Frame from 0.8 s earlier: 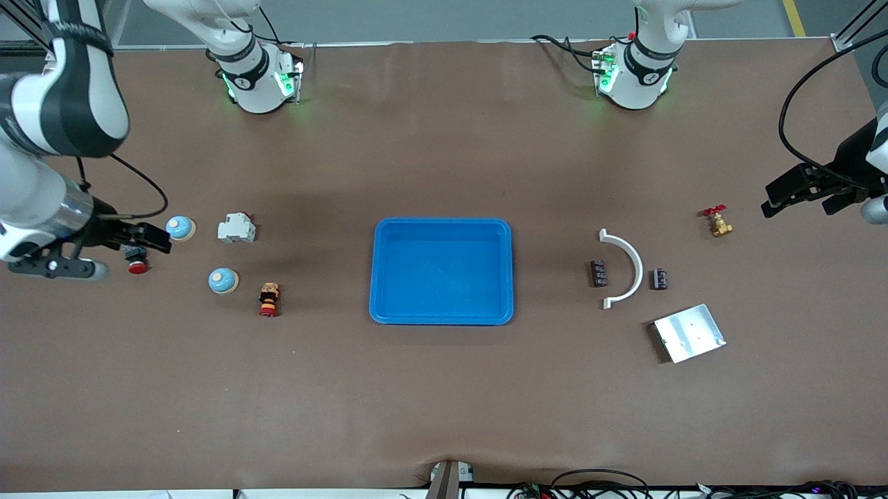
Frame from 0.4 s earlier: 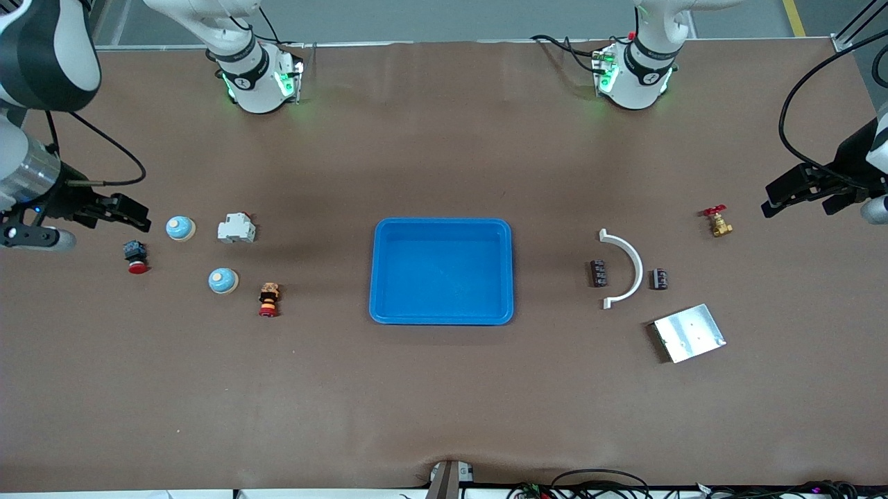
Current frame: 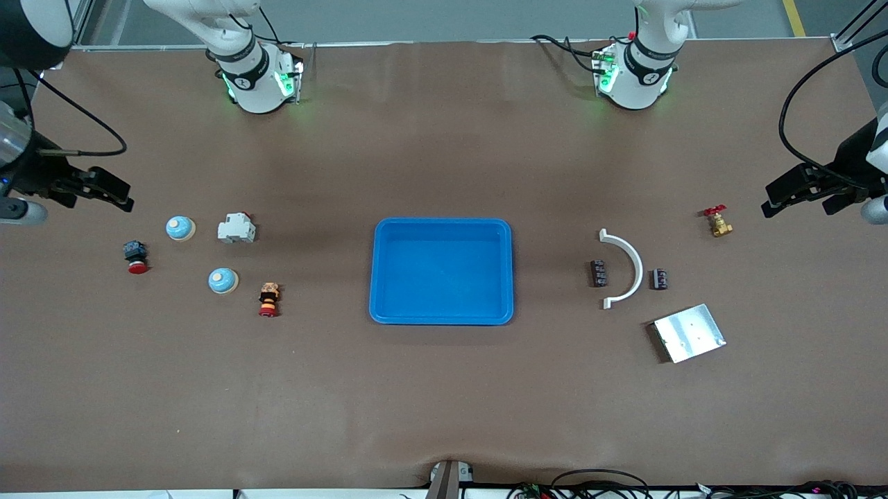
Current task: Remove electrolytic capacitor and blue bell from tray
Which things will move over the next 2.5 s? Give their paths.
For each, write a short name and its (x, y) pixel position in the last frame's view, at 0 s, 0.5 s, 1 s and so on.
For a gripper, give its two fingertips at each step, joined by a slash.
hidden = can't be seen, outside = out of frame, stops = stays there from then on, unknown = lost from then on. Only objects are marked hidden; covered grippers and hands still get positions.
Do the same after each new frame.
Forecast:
robot's right gripper: (79, 204)/(131, 208) (58, 189)/(113, 193) (74, 180)/(127, 182) stops

